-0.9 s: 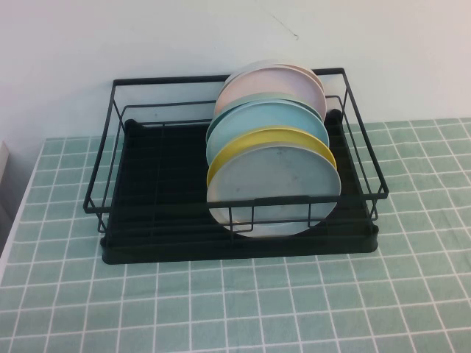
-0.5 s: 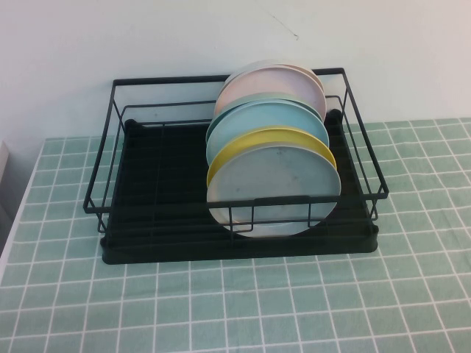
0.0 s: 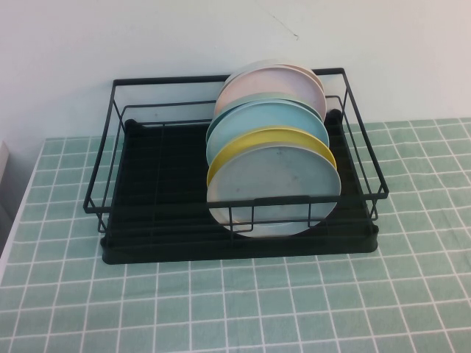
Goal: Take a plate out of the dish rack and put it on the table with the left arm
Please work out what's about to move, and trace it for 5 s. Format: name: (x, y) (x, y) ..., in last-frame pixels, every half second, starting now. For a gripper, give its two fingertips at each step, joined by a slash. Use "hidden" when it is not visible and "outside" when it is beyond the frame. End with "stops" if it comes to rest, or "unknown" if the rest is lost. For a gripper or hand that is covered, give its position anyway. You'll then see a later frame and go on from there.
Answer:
grey plate: (274, 190) (274, 190) (274, 190) (274, 190) (274, 190) (274, 190) (274, 190) (275, 190) (280, 192) (283, 169) (289, 149)
robot's left gripper: outside outside outside outside outside (51, 110)/(51, 110) (227, 94)/(231, 98) (269, 114)/(285, 141) (268, 118)/(284, 144) (269, 116)/(273, 123) (270, 45)/(277, 52)

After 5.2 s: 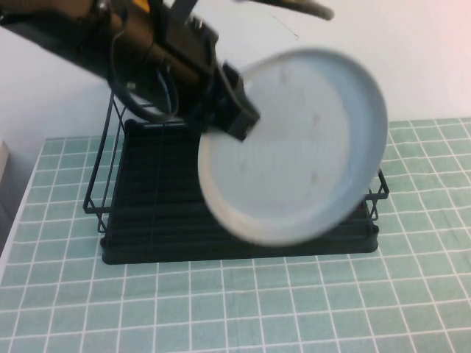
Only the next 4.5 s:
grey plate: (293, 147) (307, 243) (308, 289) (299, 303) (290, 316) stops
robot's left gripper: (255, 80)/(263, 84) (300, 226)/(307, 226) (240, 280)/(246, 277) (225, 283)/(258, 270) (188, 186)/(211, 188) (163, 295)/(163, 296) (119, 212)/(119, 213) (31, 178)/(32, 178) outside outside

